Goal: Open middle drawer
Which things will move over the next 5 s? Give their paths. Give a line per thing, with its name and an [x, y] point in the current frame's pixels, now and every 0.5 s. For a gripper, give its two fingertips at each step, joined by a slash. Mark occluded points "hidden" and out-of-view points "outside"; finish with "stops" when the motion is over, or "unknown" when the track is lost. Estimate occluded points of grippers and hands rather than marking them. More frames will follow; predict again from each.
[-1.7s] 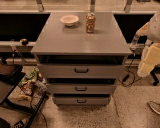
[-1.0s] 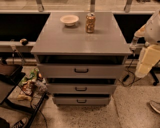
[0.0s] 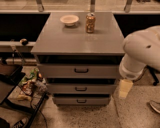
robot gripper: [122, 98]/[120, 89] [117, 104]/[116, 93] [112, 109]/[112, 97] [106, 113]/[107, 99] [100, 112]/[102, 98] [96, 110]/[98, 96] [94, 107]/[96, 93] [92, 105]/[95, 91] [90, 104]/[94, 90] [93, 101]/[94, 92] [94, 97]/[95, 93]

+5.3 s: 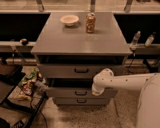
gray drawer with black handle: [81, 87] [81, 90] [81, 90] [81, 91] [81, 91] [81, 91] [81, 91] [81, 94] [81, 98] [81, 95] [81, 95]
robot gripper: [95, 95]/[96, 93] [95, 96]/[96, 94] [95, 97]/[96, 95] [94, 101]/[96, 95] [94, 108]/[97, 95] [97, 111]/[99, 97] [100, 114]/[101, 99] [102, 114]/[102, 104] [104, 114]/[104, 108] [102, 121]/[104, 106] [103, 122]/[104, 108]

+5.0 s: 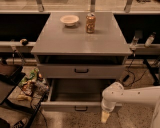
gray drawer with black handle: [81, 95] [81, 98] [81, 103] [81, 103] [81, 104] [81, 105] [81, 105] [81, 107] [81, 108] [81, 109] [81, 109]
robot gripper: [103, 122]/[104, 108] [104, 125]/[105, 114] [107, 127]/[107, 120] [108, 126]/[108, 122] [108, 127]/[109, 124] [108, 127]/[109, 125] outside outside outside outside outside

